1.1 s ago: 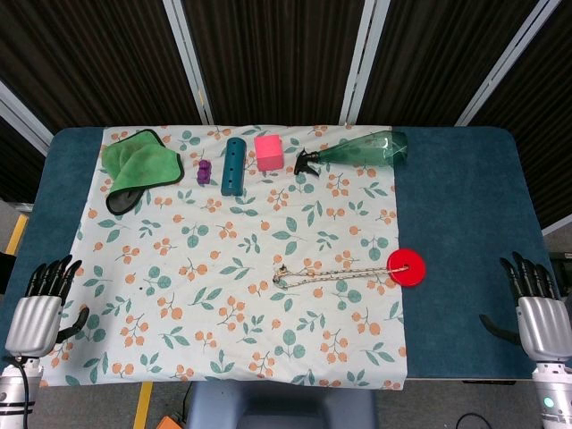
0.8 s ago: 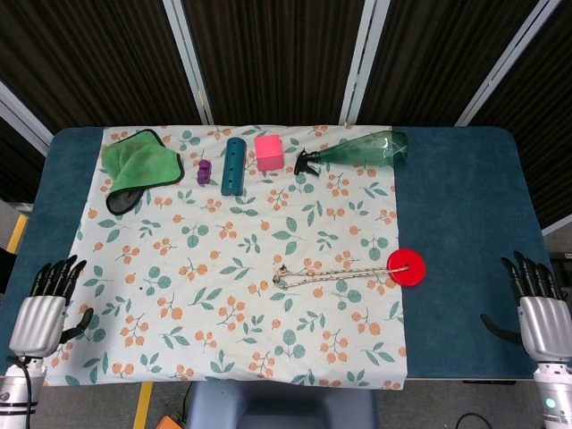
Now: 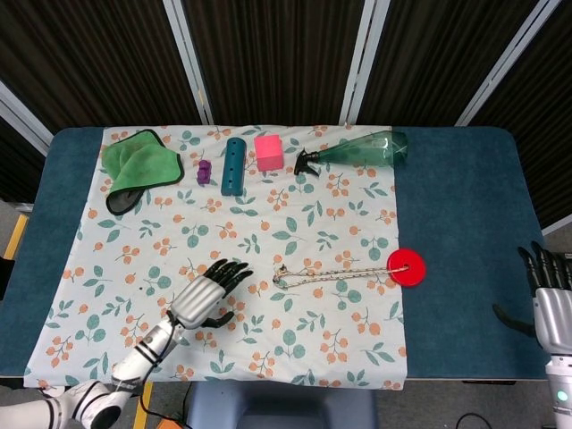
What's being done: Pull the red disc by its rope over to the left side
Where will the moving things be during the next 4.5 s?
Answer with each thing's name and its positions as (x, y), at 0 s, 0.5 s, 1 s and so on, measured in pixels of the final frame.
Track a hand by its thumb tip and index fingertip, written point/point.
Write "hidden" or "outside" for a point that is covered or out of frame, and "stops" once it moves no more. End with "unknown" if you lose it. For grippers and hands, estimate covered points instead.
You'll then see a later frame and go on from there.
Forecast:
red disc: (406, 267) (406, 267) (406, 267) (405, 267) (398, 268) (369, 273) (255, 272) (166, 271) (150, 271) (150, 271)
beige braided rope: (333, 275) (333, 275) (333, 275) (332, 276) (325, 277) (299, 278) (180, 264) (87, 256) (98, 252) (118, 249)
left robot hand: (233, 313)/(253, 272) (269, 315)/(293, 279) (264, 309)/(290, 274) (261, 306)/(281, 283) (253, 302)/(269, 284) (237, 284)/(247, 271) (115, 259)/(117, 244) (25, 249)/(20, 238) (55, 241)/(51, 224) (98, 263)/(92, 212)
right robot hand: (493, 305)/(519, 248) (514, 311)/(547, 253) (517, 311)/(551, 255) (515, 310)/(549, 254) (517, 310)/(551, 254) (513, 308)/(547, 253) (500, 306)/(529, 250) (494, 305)/(521, 249) (494, 307)/(521, 251) (498, 309)/(526, 252)

